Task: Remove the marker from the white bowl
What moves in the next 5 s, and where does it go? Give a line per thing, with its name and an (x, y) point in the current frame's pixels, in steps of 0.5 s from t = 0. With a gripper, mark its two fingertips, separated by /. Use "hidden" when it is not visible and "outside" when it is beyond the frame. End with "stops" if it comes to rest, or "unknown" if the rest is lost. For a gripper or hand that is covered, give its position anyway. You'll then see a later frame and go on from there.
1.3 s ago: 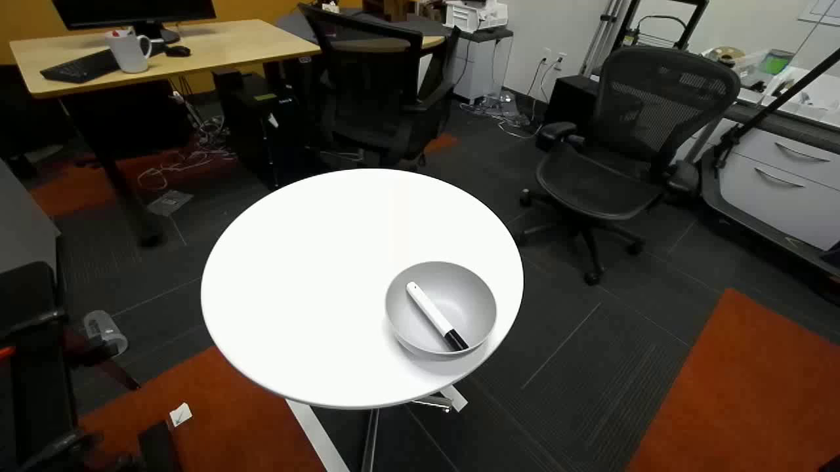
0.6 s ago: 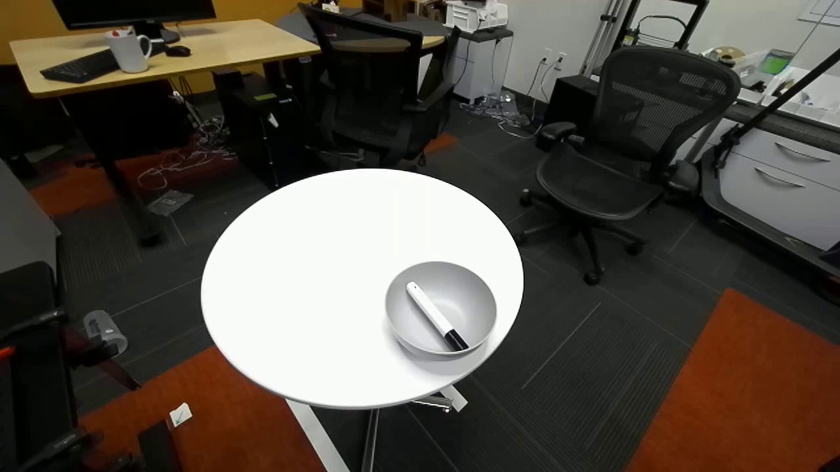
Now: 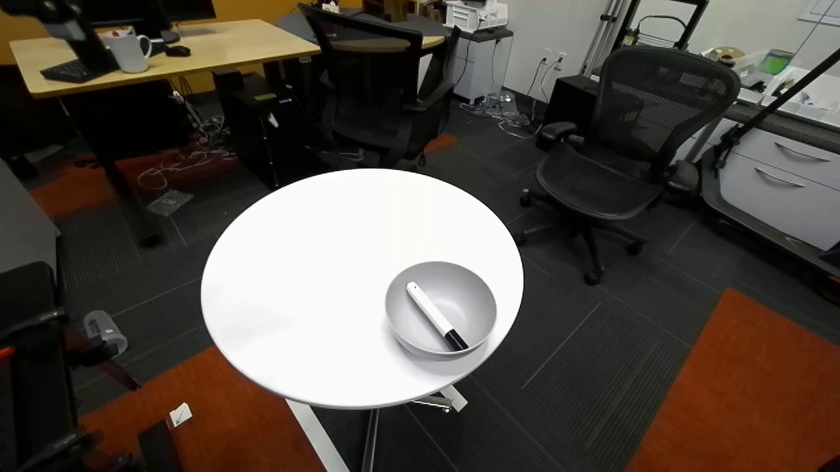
gripper: (112, 65)/(162, 27) (257, 132)/(308, 93) (321, 207)/(384, 178) (323, 214)/(386, 185) (339, 230)/(403, 207) (391, 254)/(448, 236) (408, 293)/(463, 280) (416, 312)/(470, 300) (416, 322)/(468, 312) (427, 327)/(450, 322) (442, 321)/(454, 319)

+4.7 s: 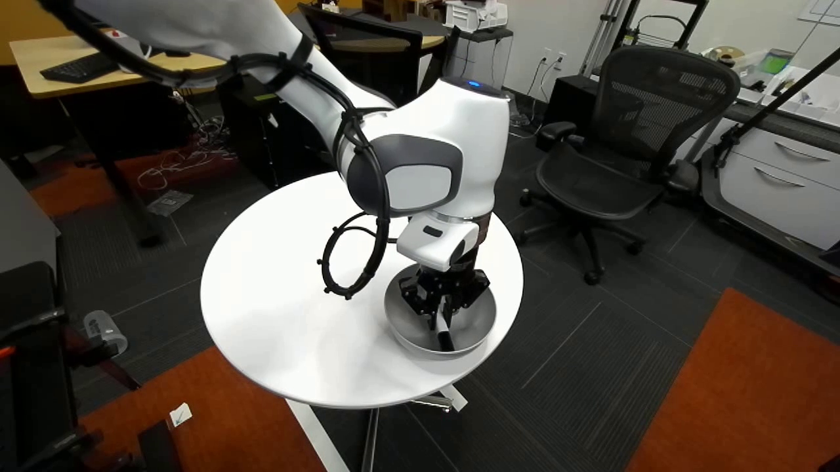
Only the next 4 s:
white marker with black cap: (440, 315) (456, 304) (447, 264) (386, 212) (333, 211) (327, 244) (341, 262) (343, 279) (343, 279)
gripper: (433, 326)/(445, 323) (451, 313)/(464, 310) (448, 271)/(462, 267) (381, 218)/(393, 214) (328, 218)/(339, 213) (327, 254)/(337, 249) (341, 273)/(351, 268) (343, 277)/(360, 267) (337, 277)/(377, 253)

